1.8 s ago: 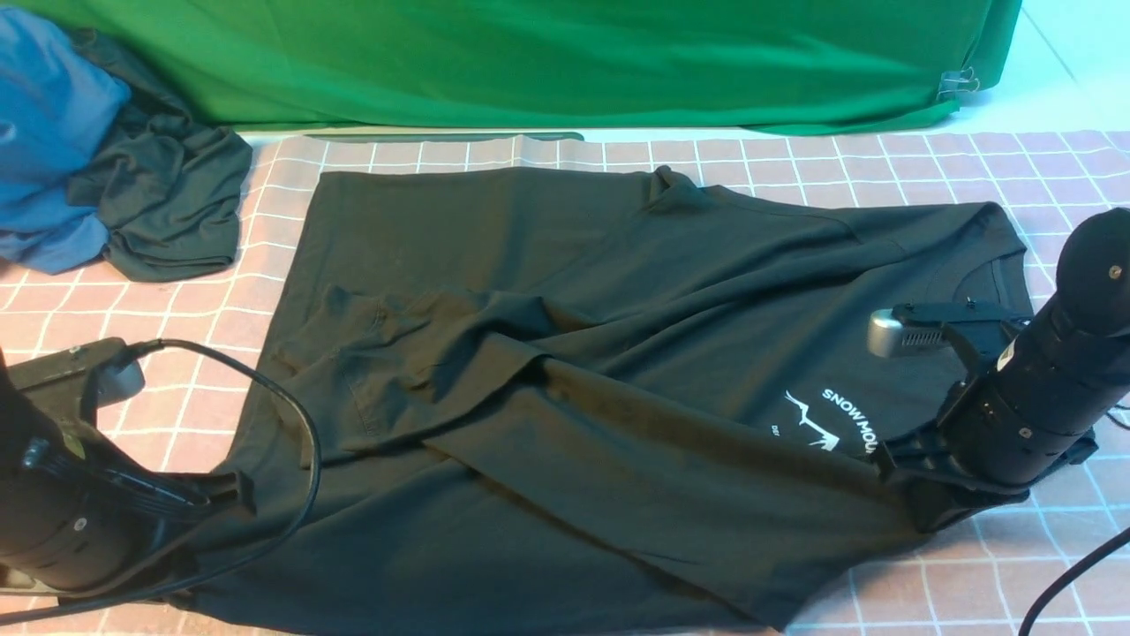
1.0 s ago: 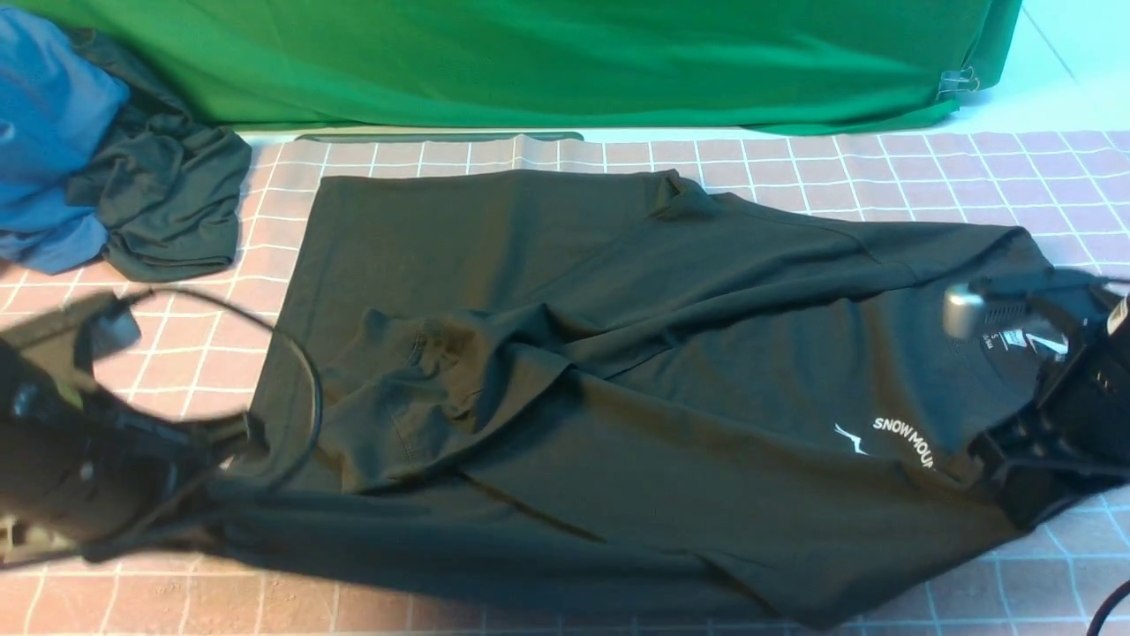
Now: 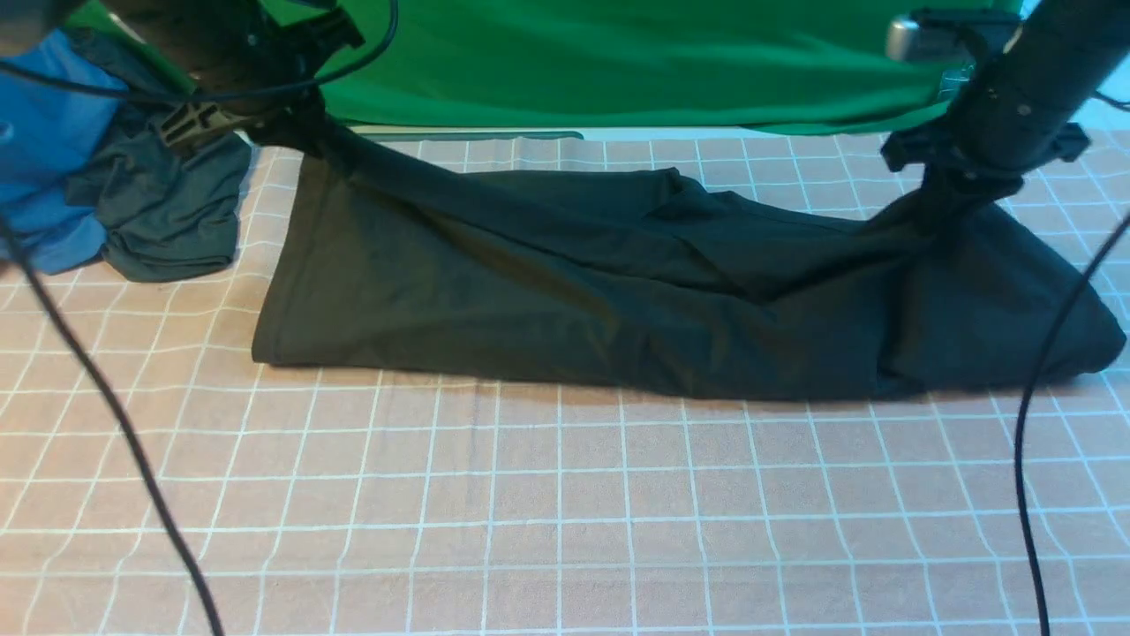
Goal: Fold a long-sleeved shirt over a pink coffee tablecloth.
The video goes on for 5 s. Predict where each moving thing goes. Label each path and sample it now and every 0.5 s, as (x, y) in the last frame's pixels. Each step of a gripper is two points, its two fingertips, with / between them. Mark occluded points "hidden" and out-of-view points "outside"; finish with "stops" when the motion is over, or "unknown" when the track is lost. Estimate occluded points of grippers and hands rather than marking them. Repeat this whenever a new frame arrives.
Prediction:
dark long-sleeved shirt: (671, 284) (667, 282) (663, 280) (660, 279) (660, 279) (660, 279) (662, 274) (663, 270) (664, 265) stops
robot's left gripper: (326, 145)/(331, 142) (342, 164)/(347, 161) (345, 166)/(349, 163) (347, 173)/(352, 170) (347, 175)/(352, 172) (348, 175)/(352, 172) (348, 130)/(353, 127) (349, 129)/(354, 126) (317, 125)/(362, 94) (430, 120)/(432, 119) (489, 204)/(490, 204)
robot's right gripper: (914, 226)/(921, 225) (876, 223)/(883, 223) (863, 181)/(920, 180) (736, 261)/(782, 254) (725, 283)/(780, 280) (739, 252)/(746, 252) (751, 190)/(756, 189) (744, 177)/(749, 176) (730, 136)/(765, 133) (757, 134)/(761, 133) (759, 154)/(763, 153)

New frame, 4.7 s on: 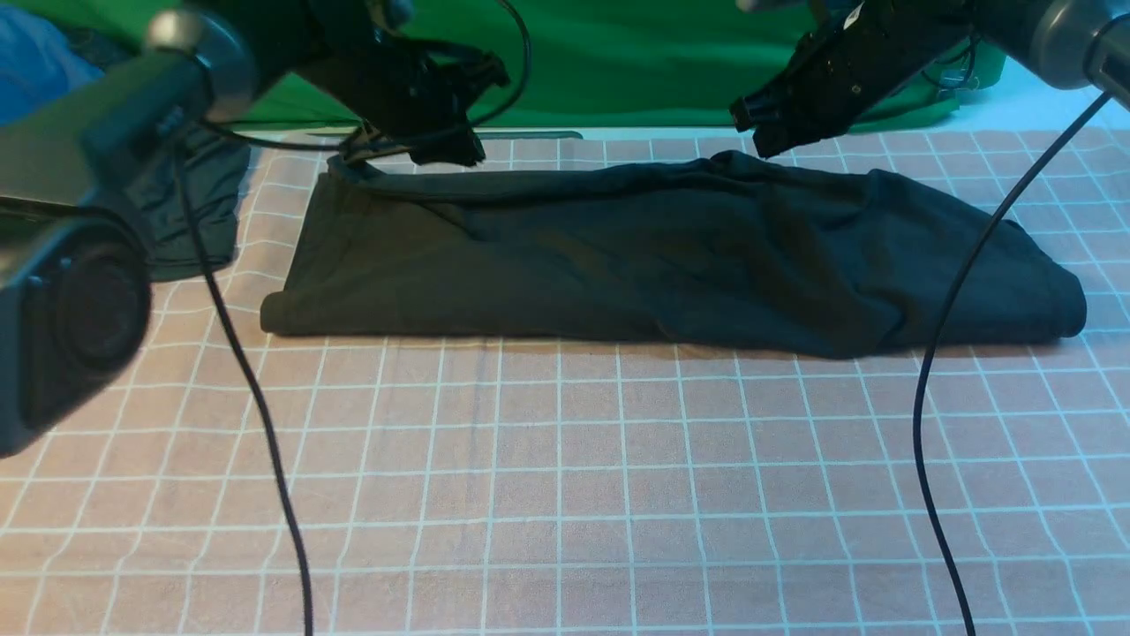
robot's left gripper: (476, 152)/(477, 151) (490, 203)/(491, 203) (454, 152)/(455, 151) (304, 166)/(305, 165) (344, 219)/(377, 212) (315, 228)/(369, 223) (340, 236)/(357, 234) (323, 224)/(327, 224) (263, 234)/(267, 234) (224, 211)/(270, 208) (399, 249)/(421, 246)
robot's right gripper: (758, 147)/(762, 146) (758, 157)/(762, 156) (741, 176)/(745, 176) (739, 183)/(742, 182) (732, 187)/(736, 186) (733, 190)/(736, 189) (733, 190)/(737, 189) (733, 192)/(738, 191) (739, 194)/(745, 193) (836, 138)/(851, 135) (808, 170)/(851, 164)

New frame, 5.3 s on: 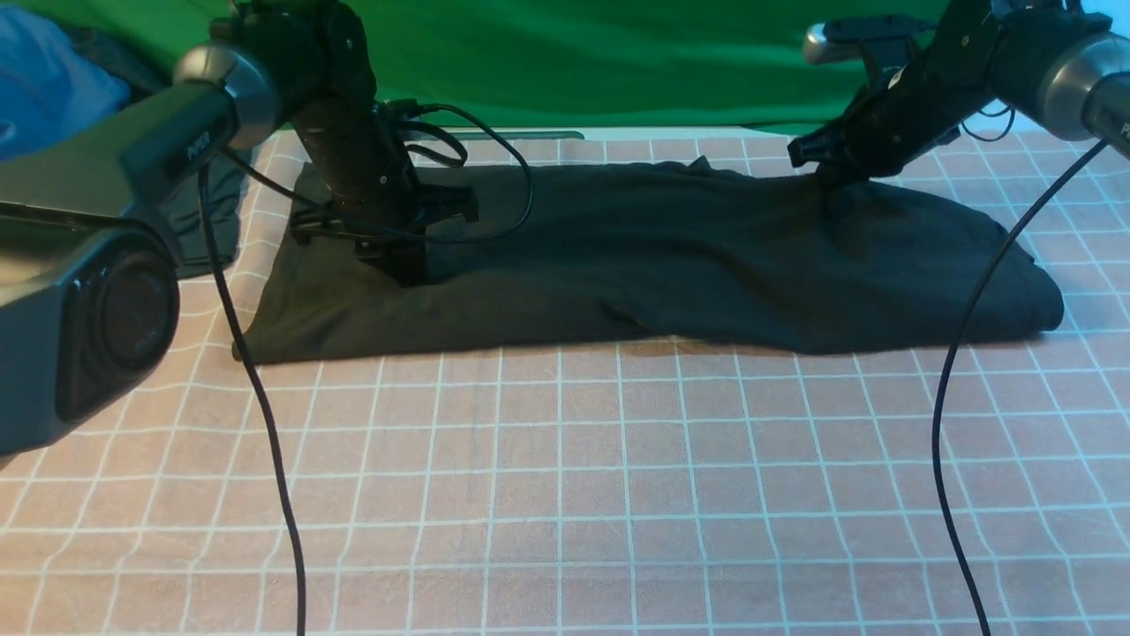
robot's left gripper: (421, 287)/(422, 287) (422, 289)/(423, 289) (420, 284)/(421, 284) (419, 284)/(421, 284) (420, 284)/(421, 284) (419, 284)/(420, 284) (412, 253)/(413, 253) (485, 246)/(486, 245) (488, 278)/(489, 277) (492, 277)/(493, 277) (468, 276)/(470, 276)
robot's right gripper: (821, 179)/(829, 178) (810, 155)/(838, 150) (1005, 162)/(1076, 158) (998, 271)/(1071, 279) (1025, 274)/(1032, 275) (1073, 283)/(1082, 283) (1046, 156)/(1079, 156) (788, 158)/(792, 158) (850, 200)/(854, 198) (915, 159)/(919, 158) (974, 221)/(979, 220)

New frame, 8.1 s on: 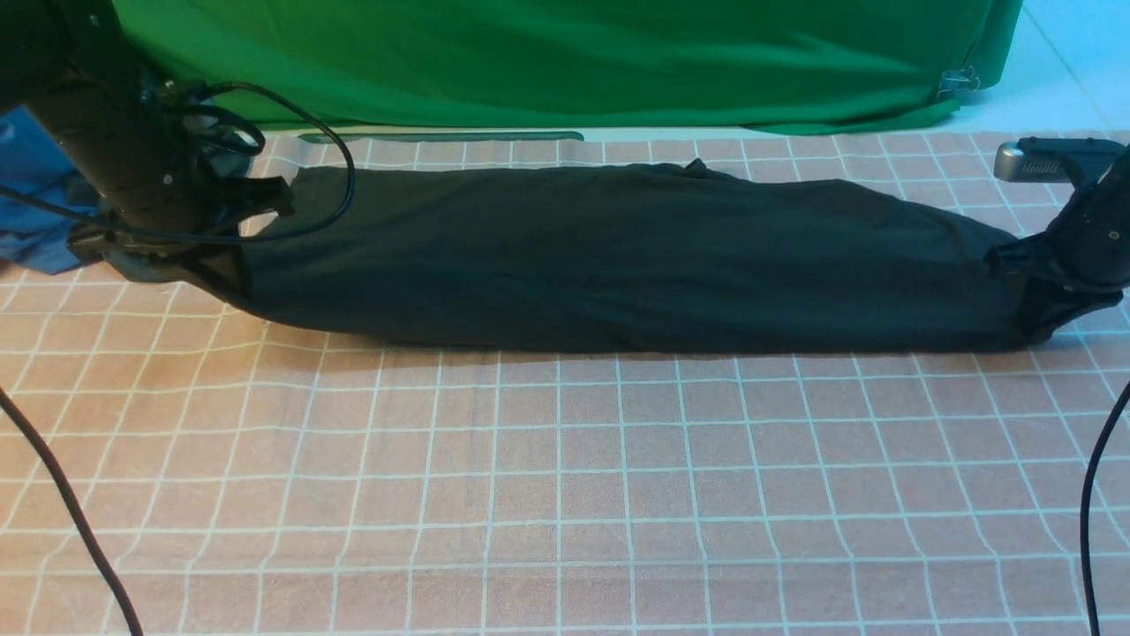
dark long-sleeved shirt: (627, 261) (644, 364) (609, 486) (611, 488) (613, 491) (616, 493) (571, 483) (513, 471) (466, 472) (435, 481) (432, 484)
robot's left gripper: (233, 287)/(239, 286) (175, 359)/(182, 357) (111, 554)/(121, 552) (69, 567)/(155, 545) (119, 545)/(190, 520) (142, 454)/(171, 444) (138, 439)/(165, 429) (157, 434)/(183, 424) (147, 419)/(173, 408) (82, 412)/(110, 402) (80, 412)/(109, 401)
robot's right gripper: (1025, 328)/(1034, 328) outside outside outside (1101, 552)/outside outside (1032, 307)/(1043, 308) (679, 244)/(690, 247) (452, 312)/(463, 315) (307, 355)/(320, 357) (277, 366)/(289, 368)

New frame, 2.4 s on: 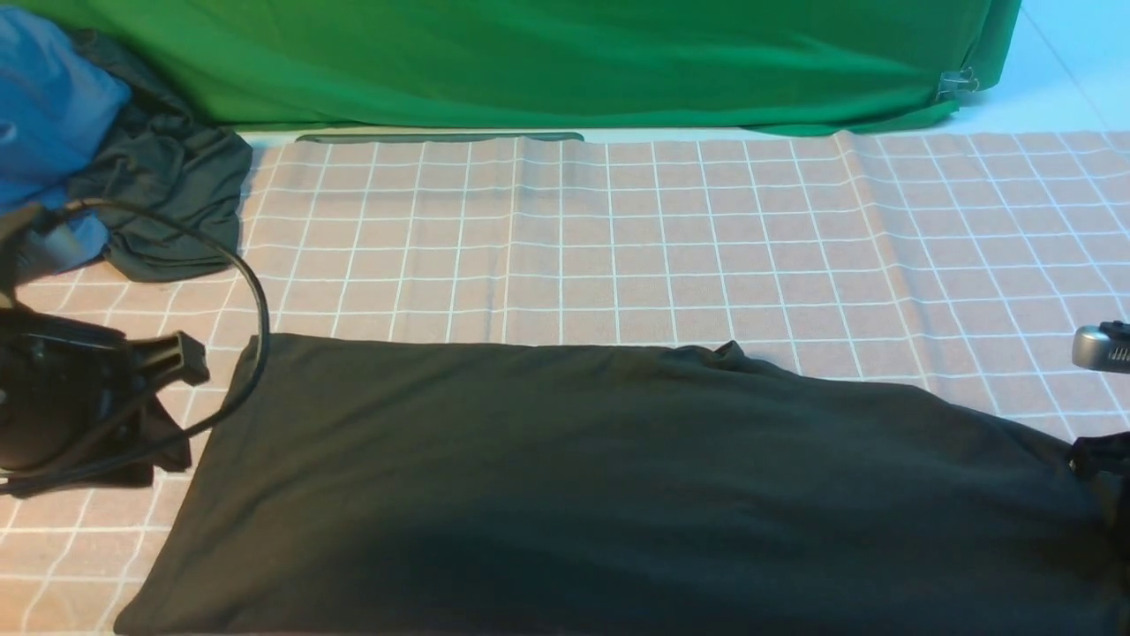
dark long-sleeved shirt: (614, 493) (583, 486) (524, 474) (474, 470) (436, 481) (433, 483) stops
robot's left gripper: (145, 463)/(179, 450) (137, 440)/(163, 429) (153, 435)/(179, 425) (154, 428)/(181, 418) (85, 412)/(114, 402) (80, 412)/(109, 401) (79, 413)/(109, 401) (78, 420)/(108, 407) (197, 442)/(221, 427) (264, 412)/(284, 398) (416, 365)/(435, 355)
robot's right gripper: (1126, 553)/outside (1077, 354)/(1089, 355) (750, 229)/(761, 232) (490, 305)/(501, 308) (324, 333)/(337, 334) (275, 365)/(288, 366) (223, 375)/(274, 381) (394, 309)/(414, 307) (557, 288)/(579, 263) (501, 336)/(525, 304) (543, 272)/(555, 259)

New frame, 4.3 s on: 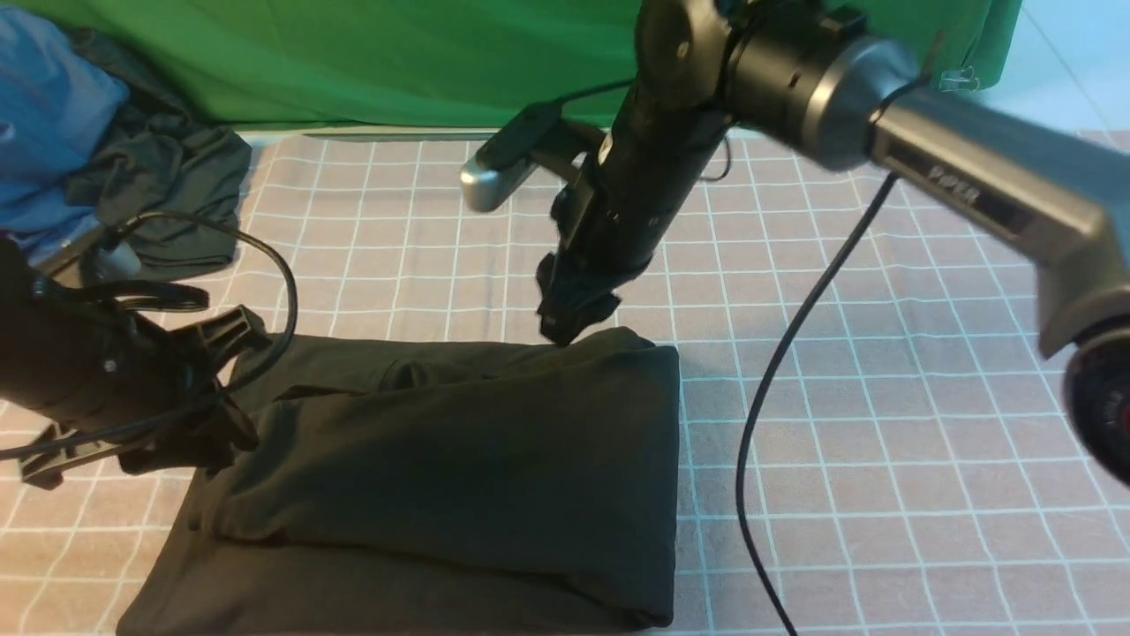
robot's left gripper: (227, 448)/(250, 434) (366, 377)/(385, 366) (409, 383)/(428, 376) (365, 329)/(384, 325) (327, 342)/(349, 339) (353, 368)/(372, 366) (314, 315)/(333, 308) (328, 366)/(348, 361) (359, 366)/(392, 362) (353, 396)/(404, 394) (369, 396)/(371, 396)
robot's right gripper: (545, 334)/(569, 303) (511, 316)/(526, 295) (577, 233)/(589, 223) (572, 233)/(584, 223) (576, 247)/(587, 237) (569, 246)/(581, 236) (560, 244)/(572, 234) (555, 240)/(567, 231) stops

